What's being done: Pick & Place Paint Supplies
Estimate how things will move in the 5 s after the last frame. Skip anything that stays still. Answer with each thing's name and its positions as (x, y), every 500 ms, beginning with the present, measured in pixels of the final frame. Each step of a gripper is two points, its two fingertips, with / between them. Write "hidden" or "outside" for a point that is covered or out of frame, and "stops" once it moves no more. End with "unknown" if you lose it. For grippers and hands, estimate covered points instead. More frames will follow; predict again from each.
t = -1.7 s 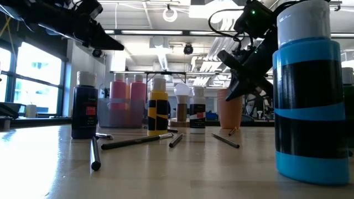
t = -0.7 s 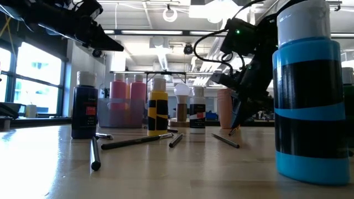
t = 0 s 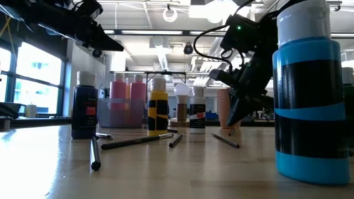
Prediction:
paintbrush with orange bristles: (233, 131) (243, 132) (251, 132) stops
robot's right gripper: (229, 124)/(229, 124) (230, 131)/(230, 131) (240, 134)/(240, 134) (255, 134)/(255, 134) (281, 128)/(281, 128) (266, 122)/(266, 122) (239, 113)/(239, 113) (225, 107)/(228, 108) (221, 99)/(224, 99) (220, 108)/(222, 108) (221, 111)/(225, 111)

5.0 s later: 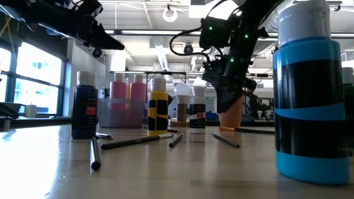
orange plastic cup: (230, 108) (230, 108) (231, 108) (231, 108) (231, 108) (232, 108) (231, 110) (229, 114) (234, 116) (236, 116) (239, 116)
robot's right gripper: (221, 111)/(225, 111) (220, 111)/(224, 111) (219, 111)/(224, 111) (219, 112)/(224, 112) (219, 111)/(224, 111) (221, 114)/(226, 114) (219, 116)/(224, 116) (221, 124)/(226, 124) (218, 118)/(223, 118) (242, 90)/(245, 89) (245, 93)/(245, 89)

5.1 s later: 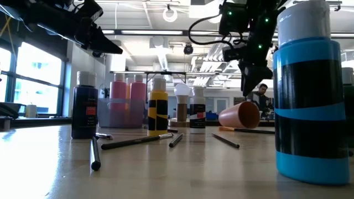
orange plastic cup: (240, 116) (241, 116) (243, 112) (243, 103) (244, 95) (242, 87) (247, 99) (246, 100) (246, 101) (246, 104) (245, 104)
robot's right gripper: (247, 94)/(245, 90) (249, 106)/(247, 100) (243, 103)/(243, 102) (239, 93)/(239, 93) (257, 81)/(257, 81) (257, 74)/(257, 74) (260, 84)/(260, 84) (261, 84)/(261, 84) (259, 86)/(259, 86) stops

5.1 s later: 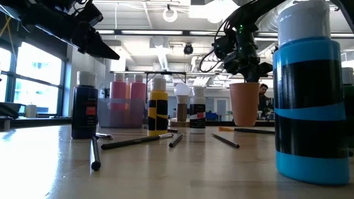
robot's right gripper: (258, 88)/(258, 88) (258, 88)/(258, 88) (258, 93)/(258, 93) (260, 95)/(262, 94) (256, 93)/(261, 94) (253, 90)/(257, 91) (239, 65)/(244, 66) (242, 36)/(242, 36) (251, 71)/(251, 71) (251, 101)/(251, 101) (245, 112)/(245, 112)

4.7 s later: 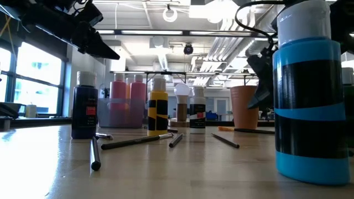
orange plastic cup: (245, 107) (245, 107) (245, 107) (246, 107) (249, 108) (251, 109) (251, 109) (251, 109) (250, 109) (243, 110) (239, 110)
robot's right gripper: (248, 107)/(248, 107) (244, 113)/(244, 114) (243, 113)/(244, 113) (240, 112)/(241, 112) (243, 115)/(243, 115) (246, 124)/(246, 124) (255, 128)/(255, 128) (262, 128)/(262, 128) (262, 121)/(262, 121) (250, 118)/(250, 118) (247, 117)/(247, 117)

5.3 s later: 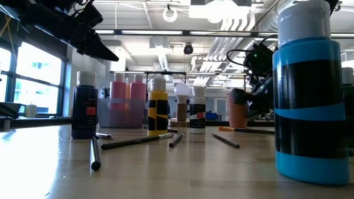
robot's right gripper: (247, 117)/(247, 117) (242, 118)/(242, 118) (238, 96)/(238, 96) (238, 65)/(238, 65) (233, 81)/(233, 82) (219, 86)/(219, 86) (217, 99)/(220, 100) (218, 116)/(221, 117) (219, 120)/(222, 120) (220, 125)/(223, 125) (222, 130)/(225, 130)

